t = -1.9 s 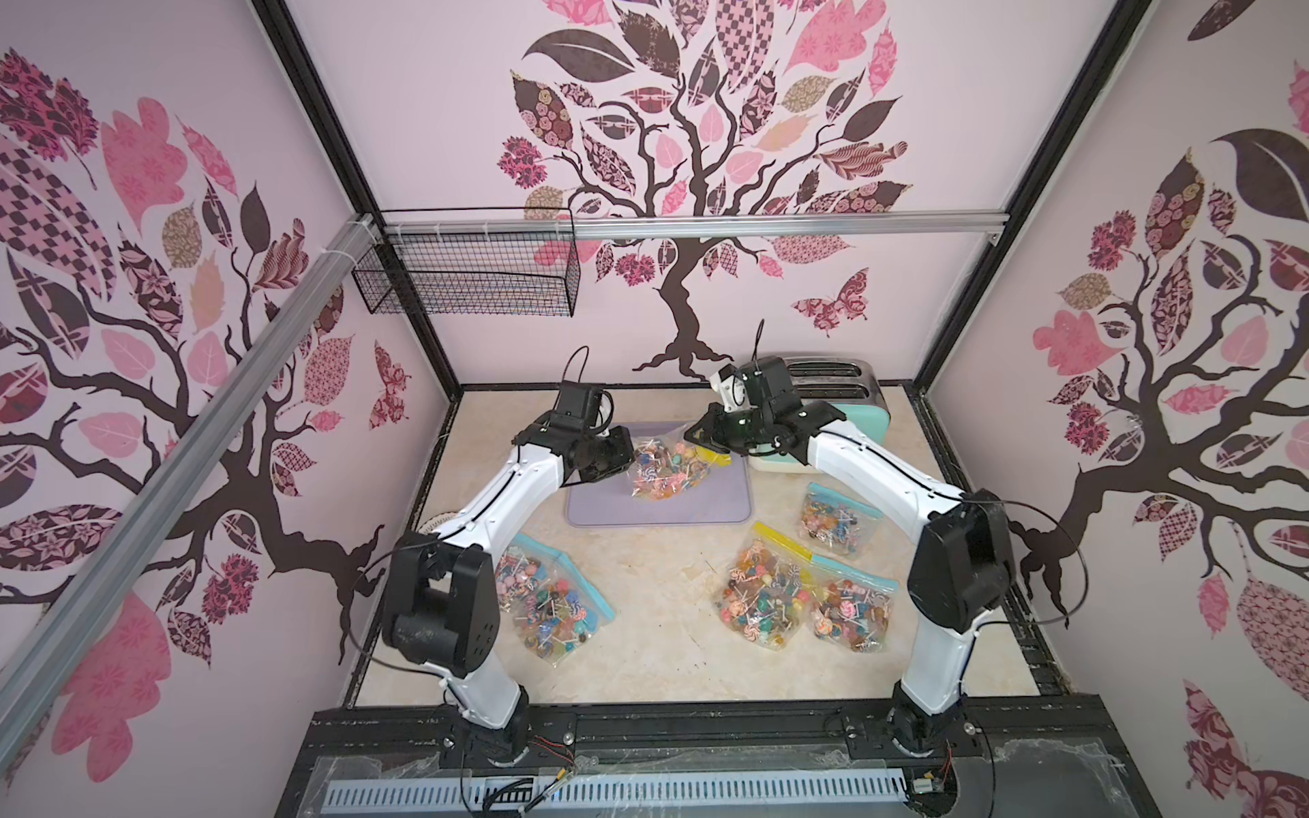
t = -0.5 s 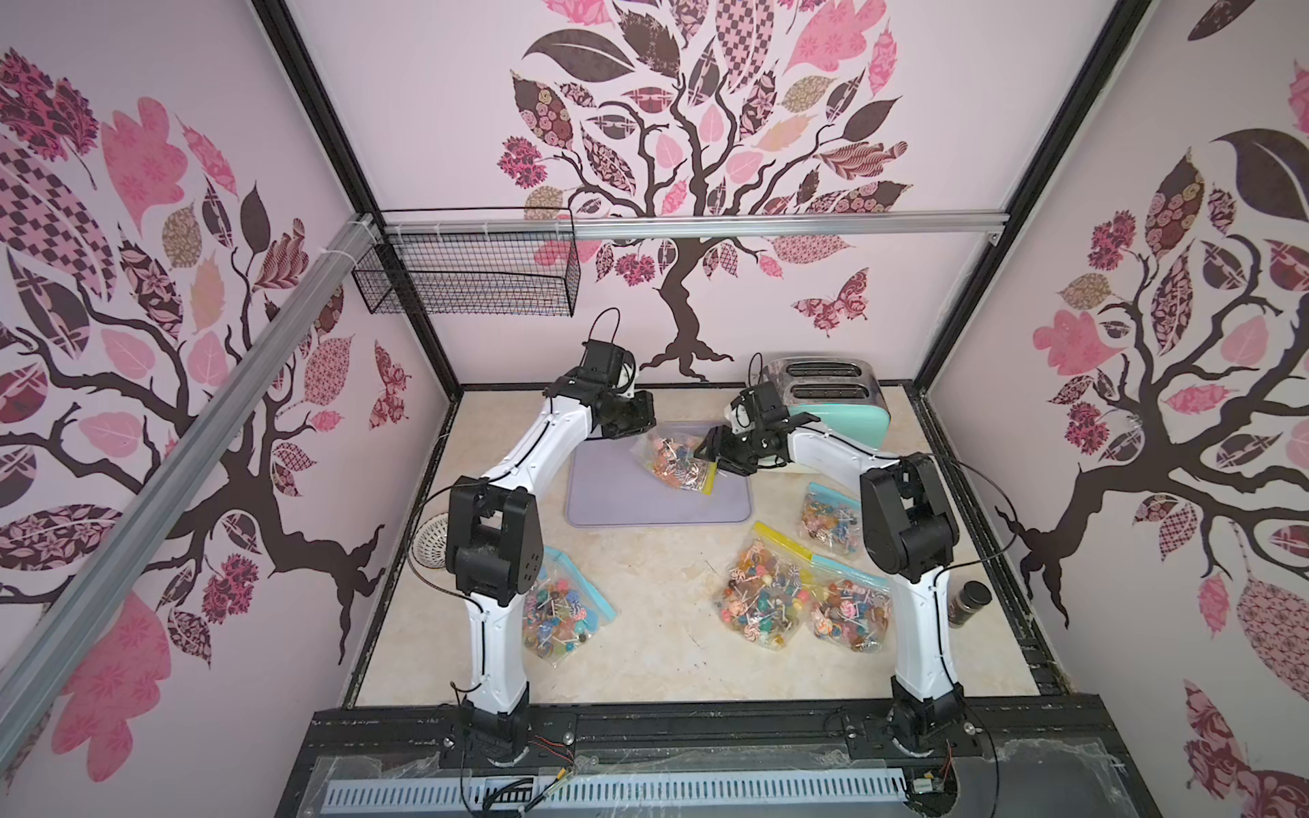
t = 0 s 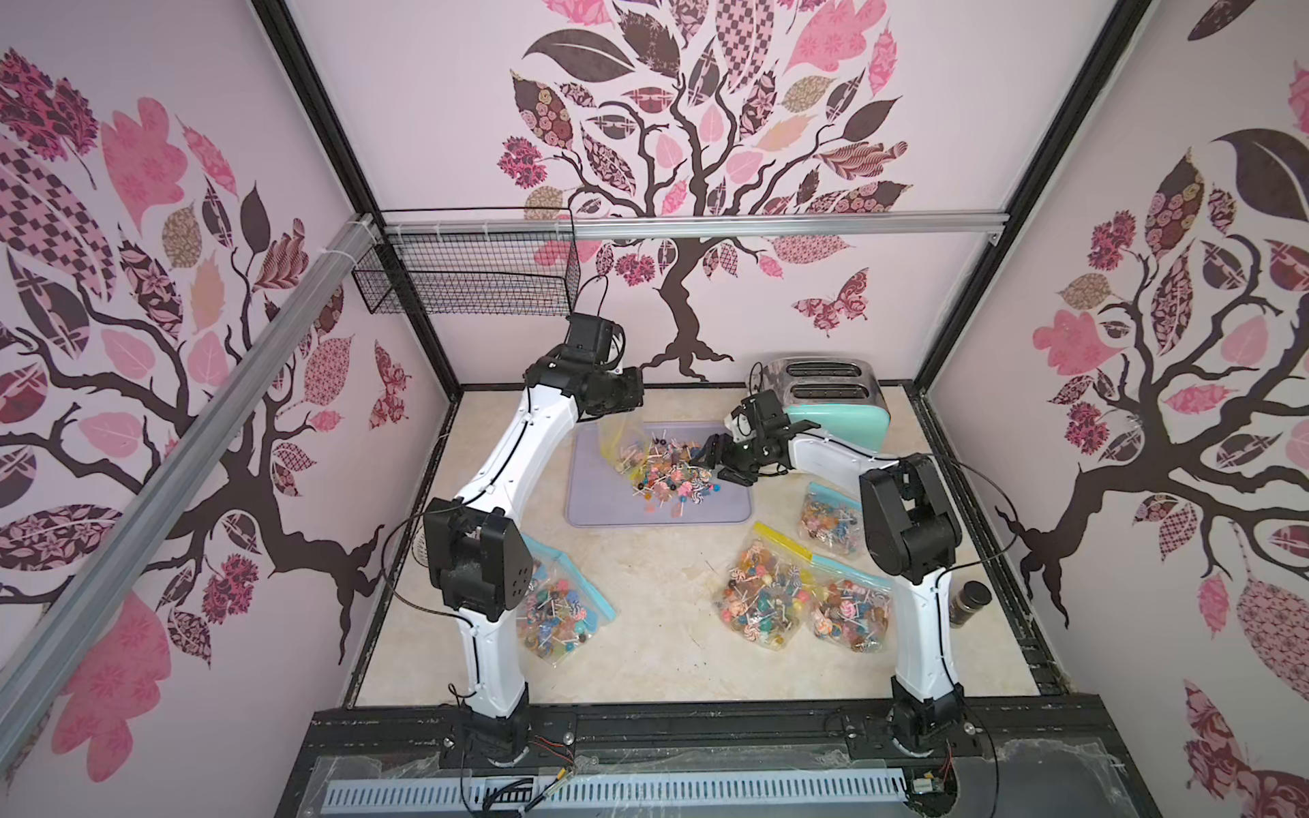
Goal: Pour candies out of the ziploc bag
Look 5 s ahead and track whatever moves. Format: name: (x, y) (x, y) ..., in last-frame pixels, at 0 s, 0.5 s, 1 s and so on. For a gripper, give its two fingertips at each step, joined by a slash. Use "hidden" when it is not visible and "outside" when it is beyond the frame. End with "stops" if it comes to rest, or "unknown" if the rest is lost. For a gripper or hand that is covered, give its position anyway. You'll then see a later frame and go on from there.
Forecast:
yellow-zip candy bag: (640, 452) (634, 452) (591, 417) (544, 382) (540, 434) stops
yellow-zip candy bag: (765, 587) (765, 587) (765, 587) (765, 587) (765, 587) (765, 587) (765, 587) (764, 587) (762, 587) (753, 591) (702, 595)
robot's left gripper: (636, 395)/(638, 395) (628, 402)/(630, 402) (570, 372)/(572, 372) (513, 354)/(514, 354) (486, 444)/(504, 427) (492, 461)/(532, 431) (656, 596)/(699, 593) (704, 621)/(743, 612) (731, 613)/(739, 611) (715, 604)/(720, 602) (645, 582)/(649, 580)
robot's right gripper: (693, 461)/(717, 474) (693, 452)/(718, 465) (709, 455)/(738, 463) (712, 475)/(741, 482) (715, 490)/(745, 497) (750, 525)/(785, 529) (765, 591)/(797, 593) (767, 610)/(796, 615) (771, 618)/(787, 622) (762, 634)/(763, 634) (692, 649)/(692, 649)

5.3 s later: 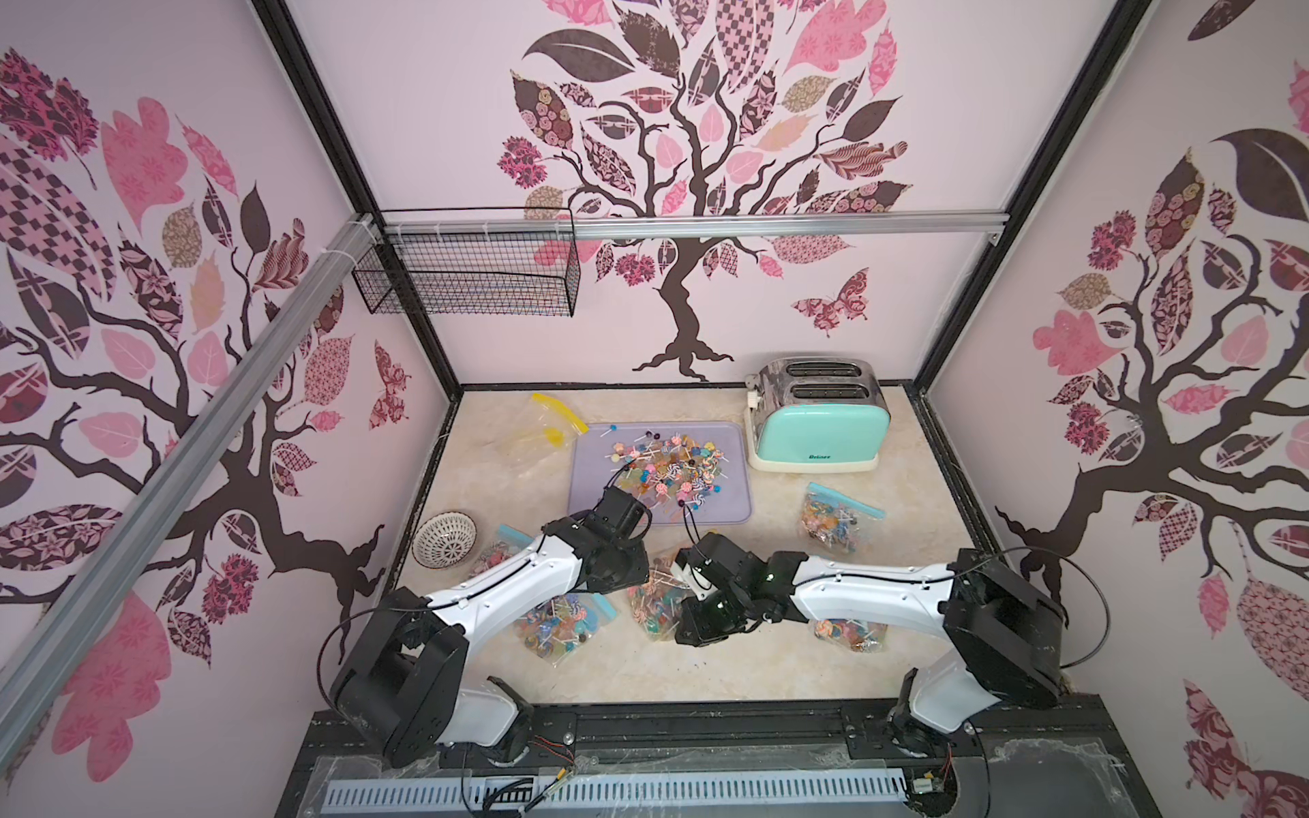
yellow-zip candy bag: (669, 597) (689, 589) (683, 590) (681, 603) (684, 606) (686, 609) stops
robot's left gripper: (625, 578)/(646, 572) (648, 563)/(681, 559) (634, 599)/(659, 595) (631, 598)/(655, 596) (709, 610)/(740, 612) (719, 605)/(742, 607) (722, 607)/(745, 609) (730, 611)/(740, 611) stops
robot's right gripper: (676, 639)/(681, 639) (734, 558)/(737, 558) (723, 607)/(724, 607) (722, 641)/(728, 641) (786, 540)/(802, 544) (785, 548)/(801, 551) (783, 549)/(799, 552) (782, 549)/(796, 551) (777, 555)/(789, 557) (749, 606)/(760, 609) (737, 607)/(744, 609)

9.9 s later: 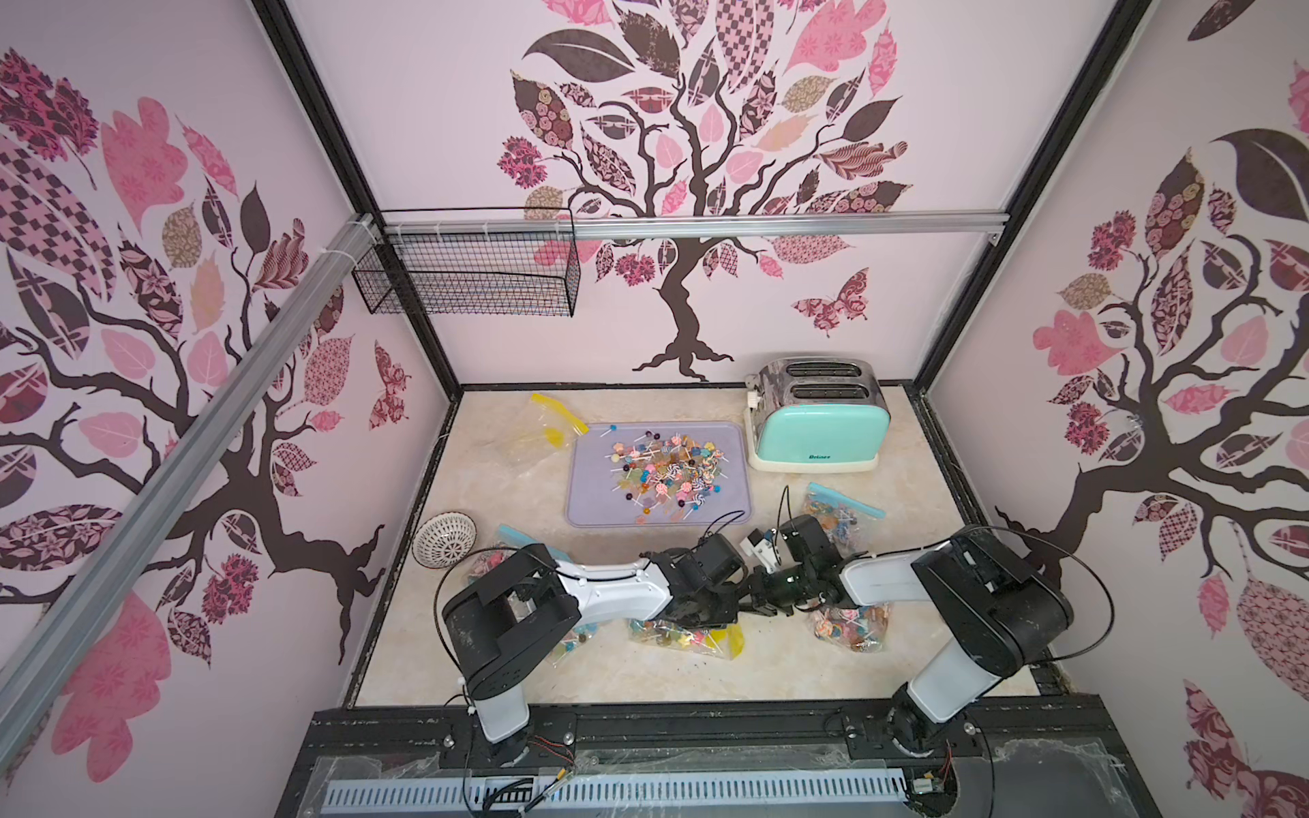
yellow-zip candy bag: (685, 618) (685, 618) (683, 611) (686, 607) (689, 602) (691, 599) (691, 599) (693, 599) stops
robot's left gripper: (727, 618)/(728, 618) (724, 616)/(725, 616) (719, 610)/(720, 609) (712, 599)/(714, 599) (721, 574)/(723, 574) (726, 584)/(728, 584) (726, 585)/(729, 586) (654, 563)/(706, 560) (625, 602)/(672, 590) (648, 602)/(667, 596) (652, 599)/(658, 596)
robot's right gripper: (727, 607)/(727, 607) (730, 605)/(731, 605) (731, 600)/(732, 600) (739, 594)/(739, 594) (745, 590)/(755, 592) (735, 534)/(760, 553) (716, 563)/(733, 583) (717, 572)/(727, 582) (723, 580)/(724, 580) stops

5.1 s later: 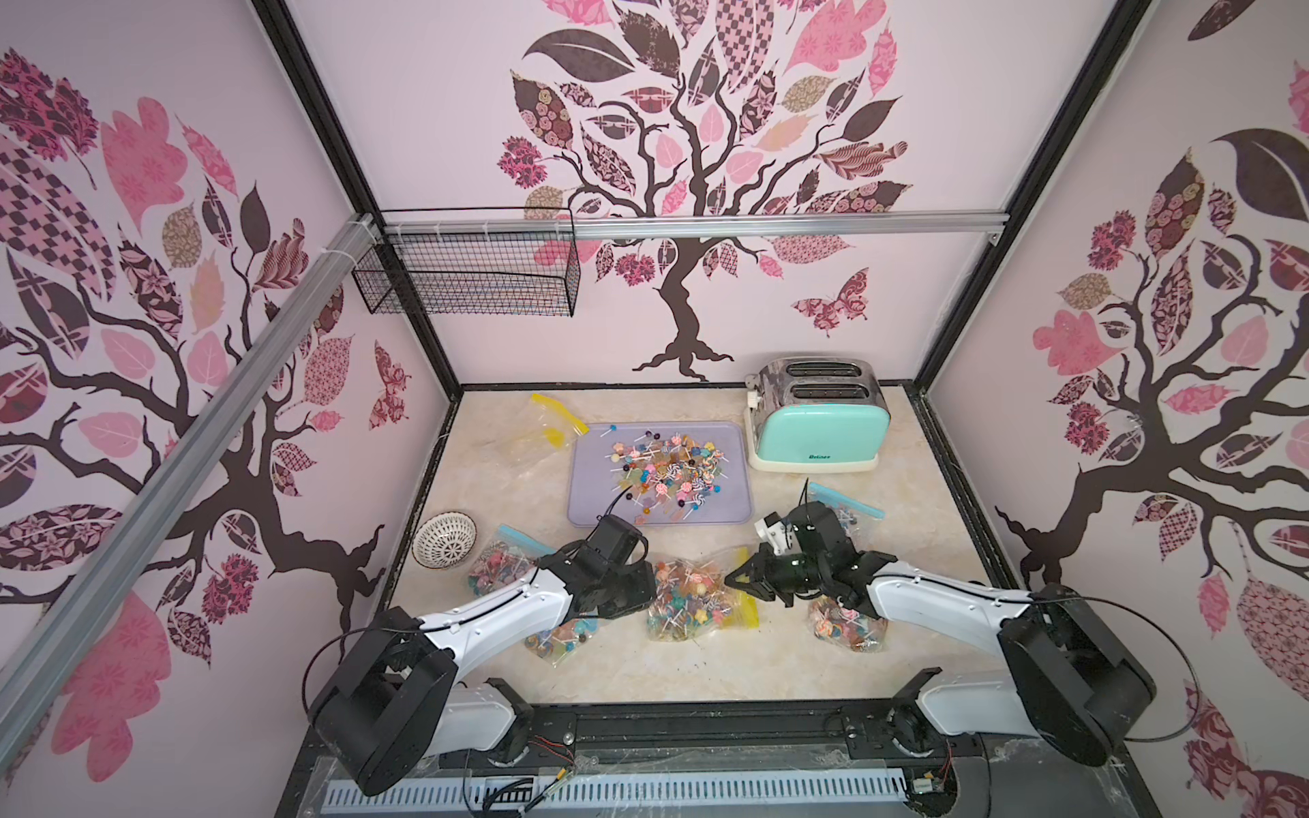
yellow-zip candy bag: (701, 595) (697, 584) (680, 530) (673, 478) (671, 463) (667, 465) (660, 468) (651, 468) (635, 466) (625, 465) (622, 468)
robot's left gripper: (654, 598)/(656, 597) (652, 587)/(653, 587) (634, 524)/(635, 524) (629, 461)/(630, 460) (634, 447)/(635, 447) (633, 446)/(634, 446) (626, 431)/(627, 430) (617, 422)/(618, 422) (609, 413)/(611, 413) (600, 404)/(602, 404) (602, 387)/(604, 387)
robot's right gripper: (725, 583)/(726, 583) (720, 569)/(720, 569) (697, 504)/(698, 504) (691, 440)/(691, 441) (688, 441)/(689, 441) (682, 451)/(698, 460) (680, 458)/(702, 470) (680, 455)/(704, 469) (681, 460)/(706, 474) stops

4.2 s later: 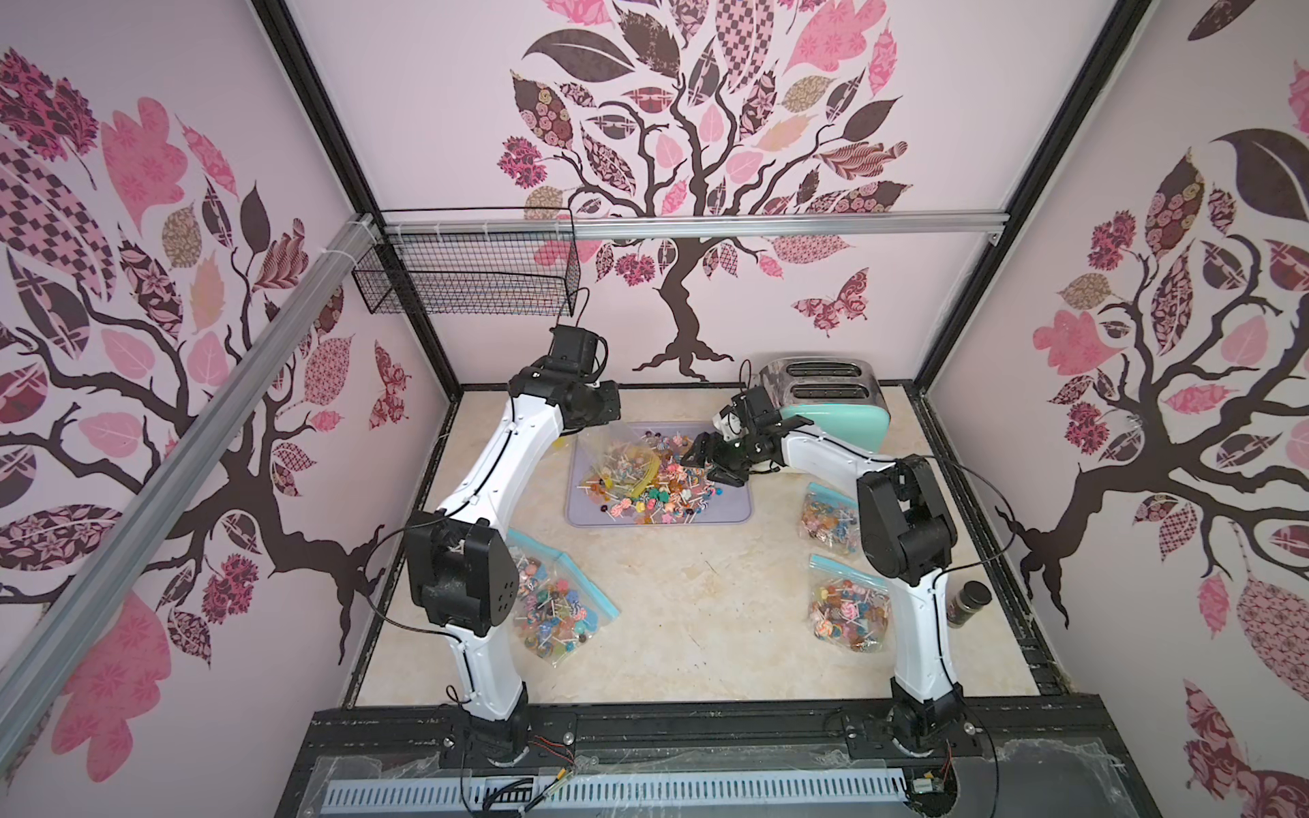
robot's right gripper: (681, 462)/(707, 476) (682, 460)/(708, 474) (692, 470)/(719, 482) (695, 480)/(723, 491) (696, 484)/(724, 495) (700, 488)/(728, 498) (702, 492)/(731, 502) (702, 494)/(730, 504) (687, 497)/(701, 503) (648, 509)/(648, 509) (630, 472)/(630, 472)

